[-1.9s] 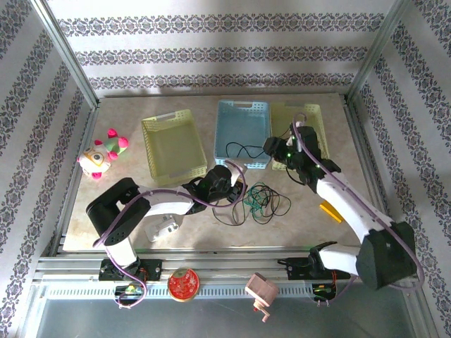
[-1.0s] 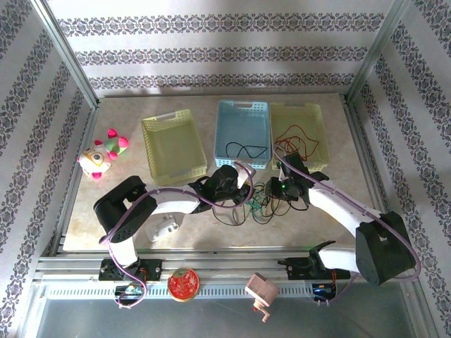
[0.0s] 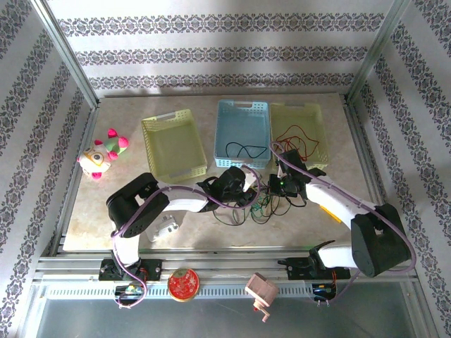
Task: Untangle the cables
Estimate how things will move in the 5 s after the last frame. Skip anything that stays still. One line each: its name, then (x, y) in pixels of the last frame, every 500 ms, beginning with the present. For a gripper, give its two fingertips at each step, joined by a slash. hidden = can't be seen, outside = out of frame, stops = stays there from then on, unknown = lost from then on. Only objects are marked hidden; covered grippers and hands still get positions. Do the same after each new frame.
black cable: (262, 202) (269, 195) (276, 189) (288, 173) (307, 155) (333, 131) (327, 111) (278, 102) (254, 123) (239, 135) (238, 134)
black cable: (238, 208) (241, 209) (243, 210) (246, 212) stops
robot's right gripper: (271, 188)/(271, 188) (290, 166)/(290, 166) (323, 135)/(323, 135) (338, 115)/(339, 115) (373, 88)/(373, 89) (393, 77)/(393, 78) (356, 32)/(356, 32) (293, 62)/(293, 62) (257, 122)/(257, 122) (255, 115)/(266, 121) (281, 163)/(293, 169)

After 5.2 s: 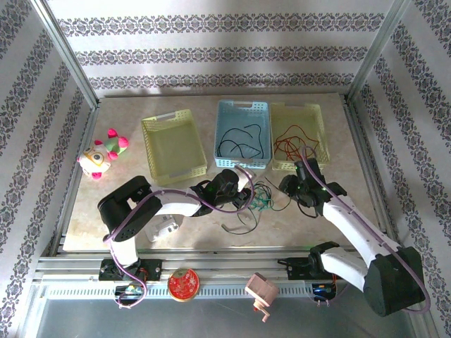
black cable: (272, 195) (272, 195) (273, 185) (275, 159) (271, 138) (264, 127) (258, 120) (250, 126) (247, 131) stops
robot's left gripper: (246, 185)/(253, 191) (248, 186)/(255, 193) (249, 188)/(256, 195) (249, 188)/(256, 194) (238, 185)/(247, 193) (230, 158)/(243, 166) (222, 166)/(237, 173) (221, 171)/(237, 178) (219, 170)/(236, 177) (211, 167)/(228, 171) (208, 167)/(225, 170)
robot's right gripper: (284, 185)/(296, 193) (284, 203)/(290, 207) (294, 185)/(294, 185) (310, 137)/(310, 137) (303, 117)/(303, 117) (293, 103)/(294, 103) (294, 81)/(294, 82) (262, 125)/(263, 125) (264, 117)/(277, 123) (243, 203)/(252, 201) (249, 218)/(255, 216)

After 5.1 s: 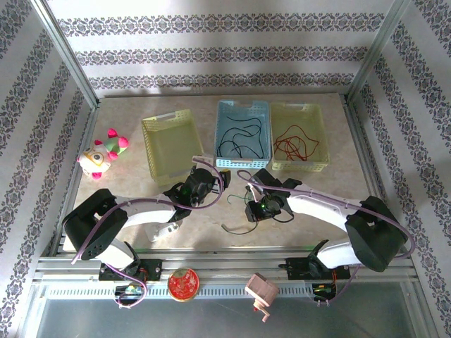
black cable: (249, 212) (249, 207) (244, 184) (250, 179) (256, 175) (263, 170) (271, 155) (306, 139) (356, 137) (409, 139) (329, 128)
green cable: (254, 199) (253, 198) (247, 186) (247, 184) (247, 181) (247, 179) (247, 177) (248, 177) (250, 179) (252, 181) (249, 184)
green cable: (259, 199) (257, 197) (247, 186) (246, 185) (245, 184) (245, 182) (243, 181) (241, 180) (240, 181) (240, 181) (237, 185)
robot's left gripper: (208, 167)/(225, 170) (208, 168)/(225, 172) (207, 168)/(225, 172) (214, 170)/(231, 175) (226, 179)/(240, 185) (240, 180)/(249, 185) (240, 181)/(240, 181) (239, 180)/(239, 180) (238, 179)/(238, 179) (233, 182)/(233, 182) (229, 180)/(234, 183)
robot's right gripper: (250, 217)/(256, 215) (251, 214)/(253, 213) (252, 179)/(253, 179) (260, 162)/(260, 162) (265, 158)/(266, 158) (274, 157)/(274, 157) (296, 143)/(296, 143) (337, 129)/(337, 129) (376, 133)/(377, 133) (396, 128)/(396, 129) (318, 97)/(318, 97)

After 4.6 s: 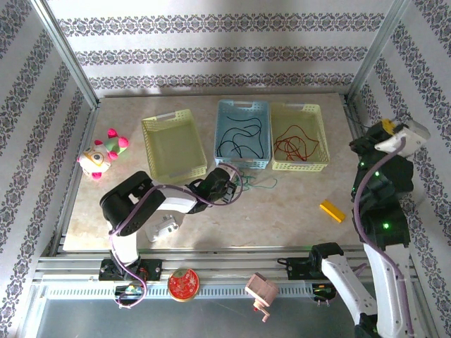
black cable: (392, 134) (314, 126) (251, 123) (251, 131) (252, 136) stops
robot's left gripper: (231, 184)/(231, 184) (229, 176)/(234, 179) (213, 174)/(221, 177) (212, 176)/(222, 179) (216, 177)/(226, 180) (221, 178)/(232, 182) (223, 179)/(233, 182) (223, 180)/(233, 183) (222, 179)/(233, 182) (223, 176)/(233, 178) (224, 172)/(233, 174)
robot's right gripper: (383, 120)/(384, 121) (303, 94)/(303, 94) (258, 105)/(258, 105) (254, 127)/(264, 131) (278, 144)/(289, 149) (276, 178)/(286, 185) (264, 177)/(273, 183) (268, 181)/(269, 181) (280, 180)/(280, 180) (278, 183)/(279, 183) (273, 178)/(273, 178)

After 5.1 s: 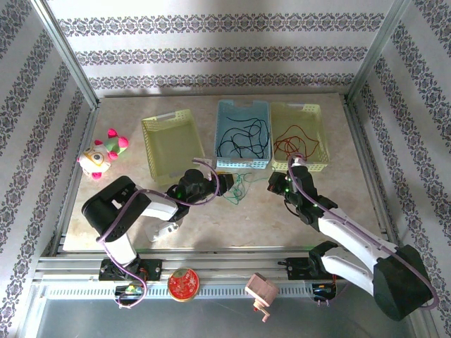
green cable: (245, 180) (246, 180) (247, 179) (248, 177) (243, 170) (232, 159) (195, 127) (169, 138) (172, 151) (176, 151) (173, 154)
robot's left gripper: (225, 173)/(233, 175) (229, 175)/(230, 175) (229, 171)/(229, 171) (228, 173)/(228, 173) (229, 174)/(229, 174) (224, 163)/(224, 163) (175, 132)/(175, 132) (146, 148)/(146, 148) (151, 156)/(160, 152) (192, 150)/(212, 155) (231, 177)/(243, 194)
robot's right gripper: (272, 176)/(272, 176) (270, 171)/(270, 171) (285, 178)/(286, 178) (297, 190)/(297, 191) (277, 169)/(288, 174) (290, 174)/(300, 182) (297, 179)/(306, 188) (287, 179)/(298, 187) (262, 178)/(273, 182) (239, 178)/(250, 179) (258, 182)/(268, 186)

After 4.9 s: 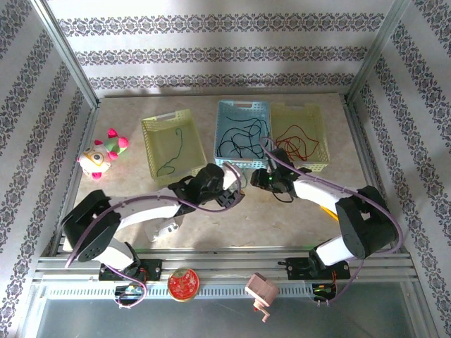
green cable: (236, 181) (236, 181) (236, 179) (237, 178) (236, 177) (234, 176) (236, 174) (235, 173) (235, 172) (233, 172) (222, 157)
robot's left gripper: (227, 176)/(241, 191) (232, 184)/(238, 193) (234, 180)/(234, 180) (233, 180)/(233, 180) (230, 175)/(230, 175) (229, 174)/(229, 174) (228, 170)/(228, 170) (232, 174)/(232, 174) (234, 176)/(234, 176) (236, 179)/(236, 179) (215, 158)/(215, 158)
robot's right gripper: (254, 180)/(264, 183) (257, 181)/(266, 185) (246, 181)/(255, 184) (239, 170)/(246, 171) (237, 174)/(243, 175) (235, 175)/(241, 177) (247, 172)/(254, 174) (239, 177)/(246, 178) (237, 174)/(245, 174) (236, 169)/(237, 169) (261, 156)/(261, 156)

